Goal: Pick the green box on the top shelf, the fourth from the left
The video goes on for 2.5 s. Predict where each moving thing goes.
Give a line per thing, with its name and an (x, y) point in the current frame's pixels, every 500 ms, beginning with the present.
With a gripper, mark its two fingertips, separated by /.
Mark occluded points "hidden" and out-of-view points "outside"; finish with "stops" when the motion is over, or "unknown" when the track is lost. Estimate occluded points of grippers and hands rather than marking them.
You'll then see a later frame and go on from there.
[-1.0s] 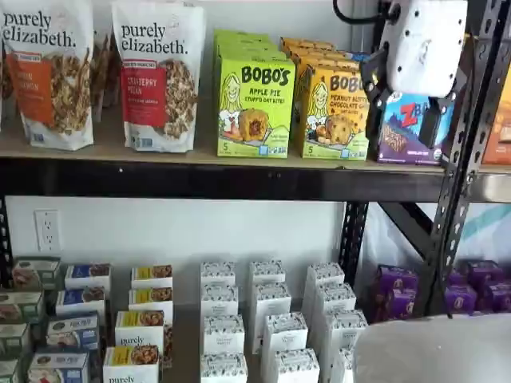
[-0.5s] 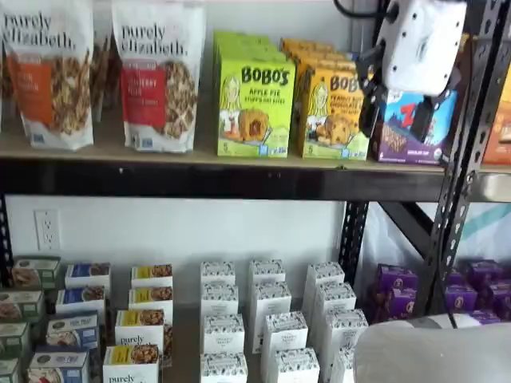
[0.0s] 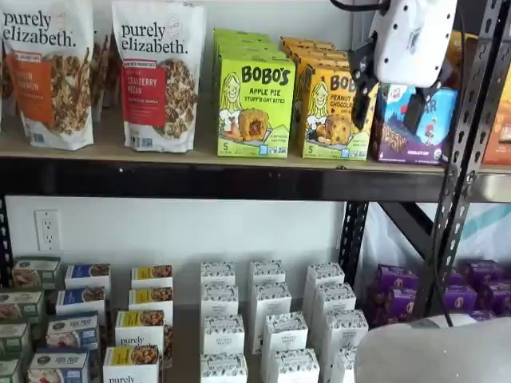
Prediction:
white gripper with black fingers: (359, 129)/(412, 133) (337, 106)/(389, 112) (311, 92)/(362, 100) (290, 82)/(340, 91) (277, 76)/(326, 86) (270, 70)/(317, 80)

